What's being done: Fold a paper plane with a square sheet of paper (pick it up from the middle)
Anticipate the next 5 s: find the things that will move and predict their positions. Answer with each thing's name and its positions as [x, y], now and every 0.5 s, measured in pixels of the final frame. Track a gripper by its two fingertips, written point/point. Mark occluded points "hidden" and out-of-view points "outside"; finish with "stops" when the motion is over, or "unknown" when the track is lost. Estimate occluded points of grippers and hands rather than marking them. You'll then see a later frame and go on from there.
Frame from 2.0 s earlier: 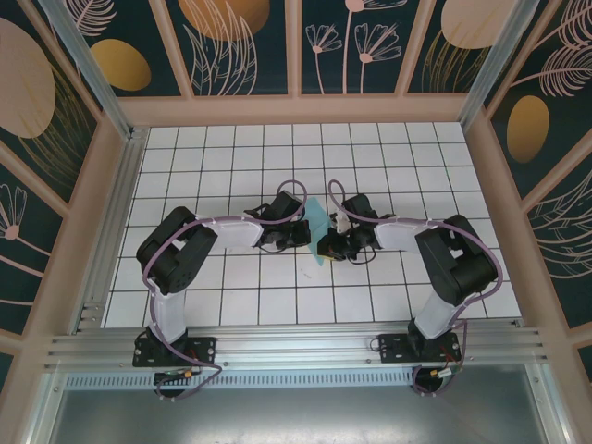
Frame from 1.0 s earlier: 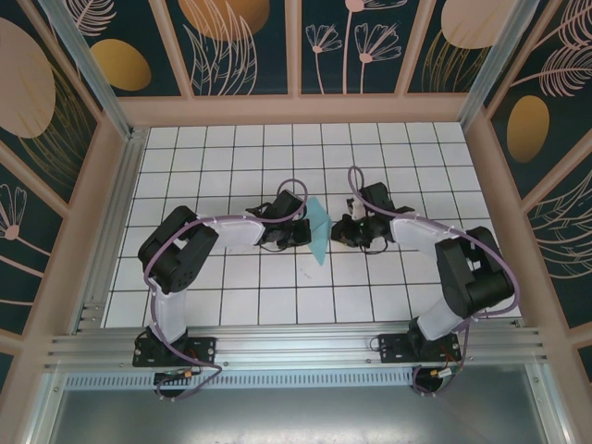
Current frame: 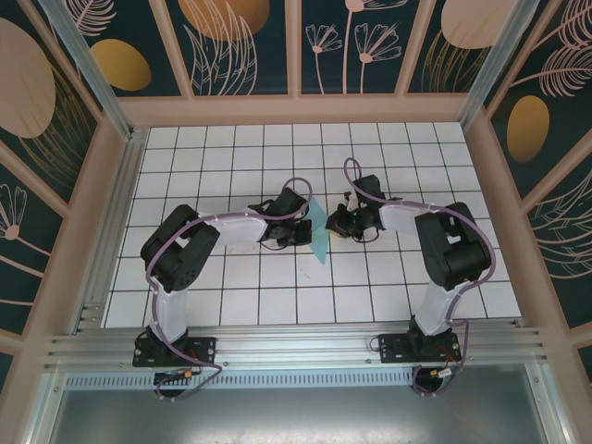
robot's left gripper: [307, 239]/[307, 239] [307, 239]/[307, 239] [307, 239]/[307, 239] [307, 239]/[307, 239] [307, 239]/[307, 239] [307, 230]/[308, 229] [309, 240]/[310, 240] [309, 239]/[309, 239] [308, 239]/[309, 239] [309, 236]/[312, 235] [326, 250]/[327, 250]
robot's right gripper: [326, 229]/[328, 230] [325, 229]/[326, 230] [332, 223]/[333, 225] [326, 214]/[327, 215] [322, 244]/[322, 244] [321, 244]/[322, 244] [321, 244]/[322, 244] [317, 250]/[318, 250] [320, 261]/[320, 262] [343, 234]/[343, 234] [338, 229]/[338, 229]

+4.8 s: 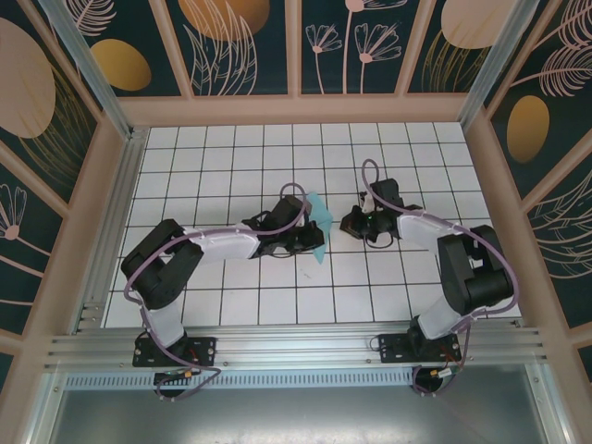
light blue folded paper: [314, 222] [314, 222] [314, 223] [314, 222] [314, 221] [315, 221] [316, 222] [316, 222] [315, 228] [317, 236] [318, 239]
robot's left gripper: [321, 241]/[323, 241] [322, 256]/[323, 256] [321, 258]/[321, 258] [320, 257]/[321, 257] [320, 256]/[321, 256] [315, 258]/[321, 257] [281, 236]/[298, 231] [276, 238]/[296, 232] [277, 238]/[297, 232] [286, 248]/[302, 243] [308, 253]/[314, 251]
robot's right gripper: [341, 228]/[341, 229] [333, 229]/[334, 229] [322, 238]/[322, 238] [320, 238]/[320, 238] [330, 216]/[331, 216] [339, 201]/[342, 203] [332, 212]/[347, 217] [325, 218]/[336, 223] [329, 226]/[331, 228] [325, 234]/[334, 241] [325, 232]/[335, 239]

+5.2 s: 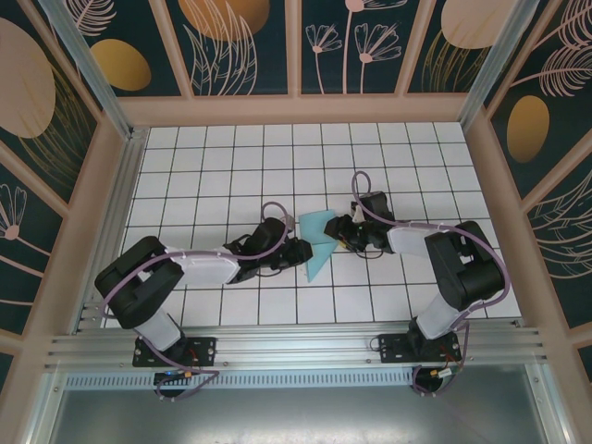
robot's right gripper: [325, 232]/[334, 239] [325, 233]/[334, 240] [324, 234]/[333, 240] [324, 241]/[333, 245] [326, 245]/[330, 247] [335, 248]/[336, 249] [336, 245]/[338, 245] [336, 245]/[338, 246] [335, 244]/[338, 246] [335, 245]/[336, 245] [331, 238]/[331, 238]

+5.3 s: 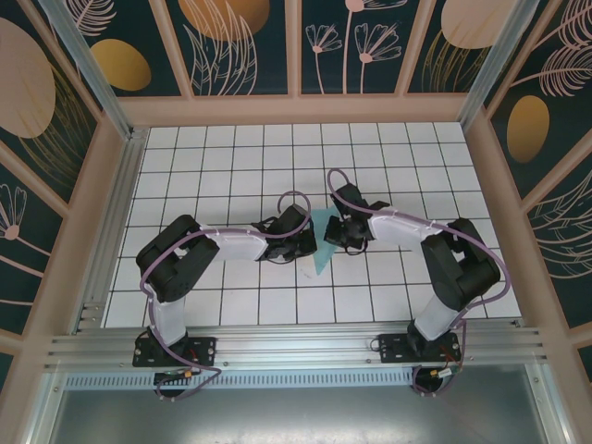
robot's left gripper: [312, 247]/[312, 247] [312, 247]/[313, 247] [312, 247]/[313, 247] [310, 248]/[311, 247] [305, 238]/[306, 238] [310, 244]/[310, 244] [309, 246]/[309, 246] [309, 246]/[309, 246] [309, 246]/[309, 246] [308, 245]/[308, 245] [300, 239]/[301, 239]
robot's right gripper: [333, 240]/[333, 241] [327, 240]/[327, 240] [319, 238]/[320, 238] [319, 239]/[319, 240] [320, 241]/[321, 241] [320, 241]/[321, 241] [319, 240]/[319, 241] stops

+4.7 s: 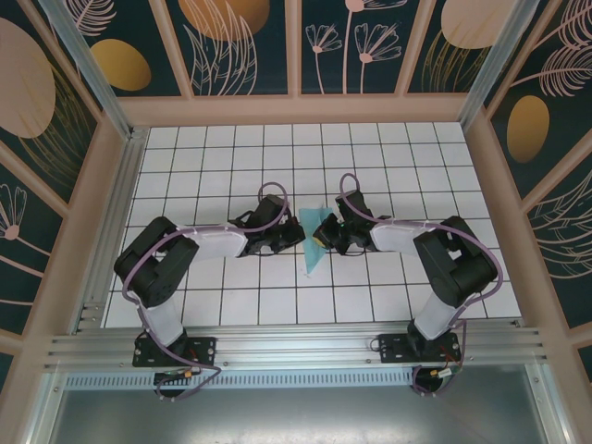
robot's left gripper: [302, 237]/[303, 237] [301, 243]/[301, 242] [301, 243]/[303, 242] [304, 248]/[305, 248] [304, 247]/[304, 247] [304, 247]/[304, 247] [304, 247]/[305, 247] [301, 249]/[302, 249] [304, 245]/[308, 242] [304, 249]/[309, 246] [308, 247]/[310, 246]

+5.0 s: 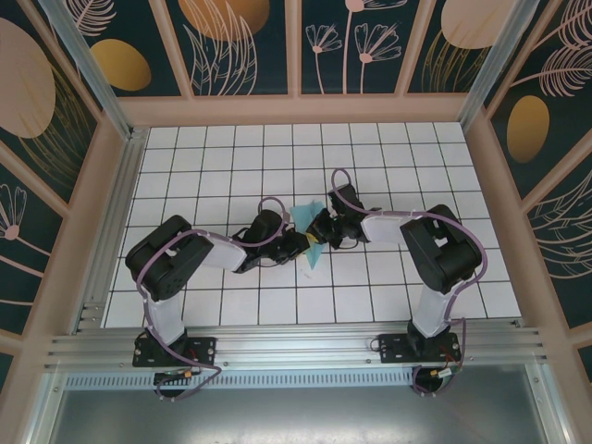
robot's right gripper: [308, 234]/[308, 235] [307, 228]/[314, 235] [318, 223]/[324, 226] [317, 231]/[325, 234] [317, 231]/[325, 234] [317, 231]/[325, 234] [318, 231]/[326, 234] [317, 222]/[323, 225] [308, 229]/[309, 230] [309, 237]/[310, 237] [309, 238]/[310, 239]

